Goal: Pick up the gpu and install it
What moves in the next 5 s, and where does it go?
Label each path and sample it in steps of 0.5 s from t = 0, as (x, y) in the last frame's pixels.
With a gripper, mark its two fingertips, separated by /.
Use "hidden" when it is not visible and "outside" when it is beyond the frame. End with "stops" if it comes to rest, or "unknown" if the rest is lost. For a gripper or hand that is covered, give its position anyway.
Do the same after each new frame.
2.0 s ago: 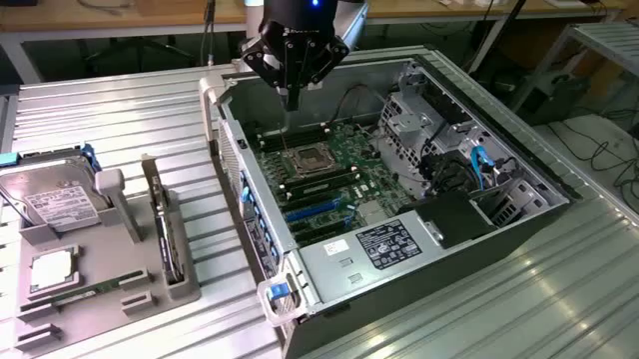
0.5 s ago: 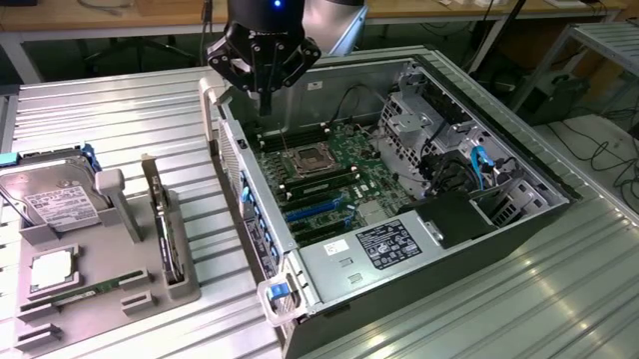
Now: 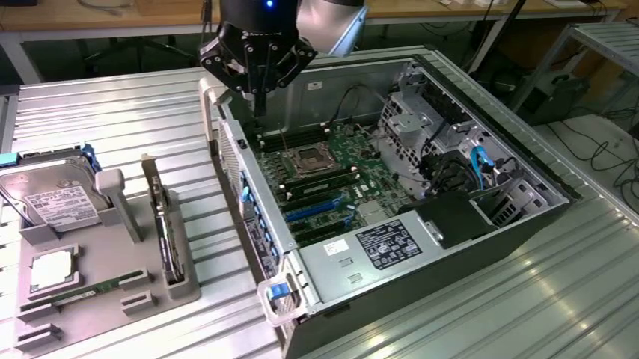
gripper: (260, 112)/(259, 112) (255, 113)/(255, 113) (251, 114)/(251, 114) (248, 115)/(248, 115) (245, 115)/(244, 115) (242, 116)/(241, 116) (239, 117)/(238, 117) (236, 118)/(236, 118) (233, 118)/(233, 119) (230, 119)/(230, 119) (227, 120)/(226, 120)

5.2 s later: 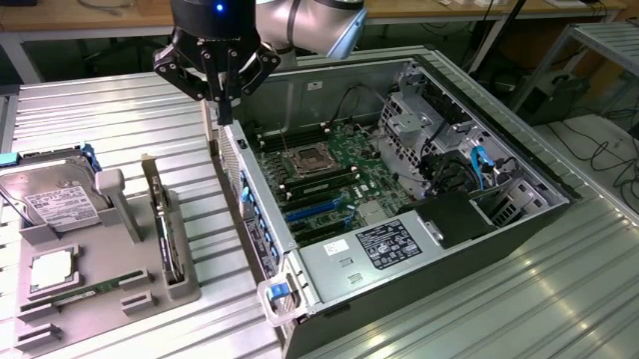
gripper: (226, 121)/(225, 121) (221, 122)/(220, 122) (217, 123)/(217, 123) (213, 124)/(213, 124) (210, 125)/(210, 125) (207, 126)/(207, 126) (204, 127)/(204, 127) (201, 127)/(201, 128) (198, 128)/(198, 128) (195, 129)/(194, 129) (191, 130)/(190, 130)

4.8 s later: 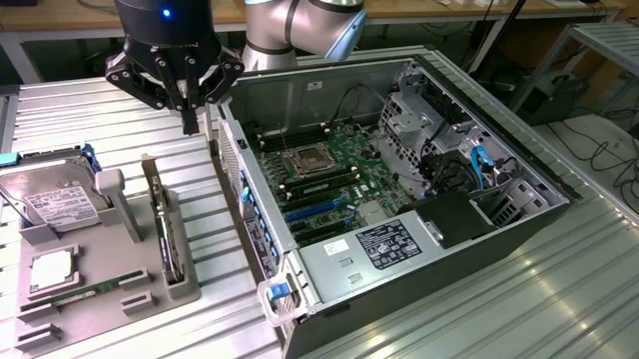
gripper: (192, 130)/(192, 130) (189, 130)/(188, 131) (184, 132)/(183, 132) (181, 133)/(180, 133) (176, 134)/(176, 134) (173, 135)/(172, 135) (169, 136)/(168, 136) (163, 138)/(162, 138) (156, 140)/(155, 140) (150, 142)/(149, 142) (144, 144)/(144, 144)

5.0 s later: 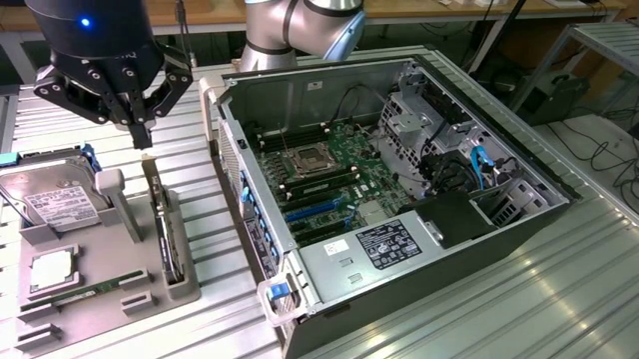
gripper: (144, 144)/(144, 144) (140, 145)/(139, 145) (138, 146)/(138, 146) (138, 146)/(138, 146) (138, 146)/(138, 146) (146, 145)/(129, 147) (158, 142)/(115, 148) (162, 143)/(112, 152) (163, 148)/(114, 157) (165, 155)/(117, 164) (166, 161)/(119, 170)

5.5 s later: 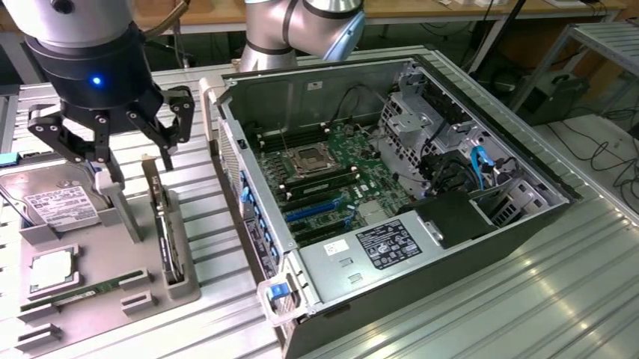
gripper: (167, 167)/(121, 177) (169, 173)/(124, 183) (170, 178)/(126, 188) (171, 183)/(128, 193) (173, 187)/(130, 198) (174, 192)/(132, 202) (176, 198)/(135, 209) (177, 203)/(137, 214) (178, 208)/(139, 219) (180, 213)/(141, 225) (182, 220)/(143, 232)

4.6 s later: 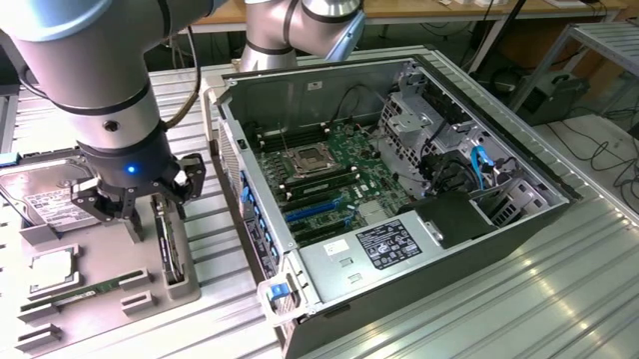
gripper: (180, 215)/(141, 226) (182, 222)/(143, 233) (182, 227)/(144, 239) (183, 228)/(145, 240) (184, 232)/(146, 244) (183, 234)/(147, 245) (179, 237)/(153, 245) (179, 238)/(153, 246) (180, 239)/(154, 247) (180, 240)/(154, 248) (175, 242)/(159, 247)

